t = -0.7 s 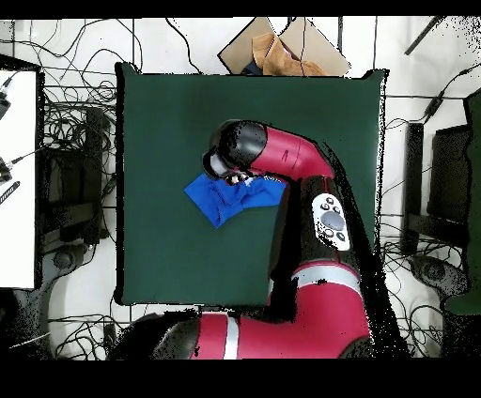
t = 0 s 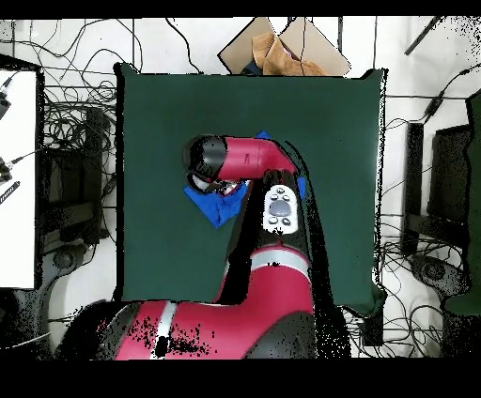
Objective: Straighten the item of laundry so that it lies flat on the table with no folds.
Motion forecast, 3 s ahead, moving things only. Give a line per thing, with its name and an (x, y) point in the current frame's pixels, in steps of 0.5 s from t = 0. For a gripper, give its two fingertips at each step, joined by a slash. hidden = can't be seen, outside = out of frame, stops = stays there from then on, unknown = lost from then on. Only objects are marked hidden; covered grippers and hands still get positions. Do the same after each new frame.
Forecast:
blue printed T-shirt: (247, 182) (247, 182) (247, 182) (247, 182) (248, 182) (250, 188) (252, 197)
gripper: (220, 182)/(230, 191) (219, 194)/(228, 201) (225, 197)/(231, 203) (230, 198)/(230, 198) (238, 190)/(238, 190) (239, 217)/(239, 217) (245, 256)/(245, 256)

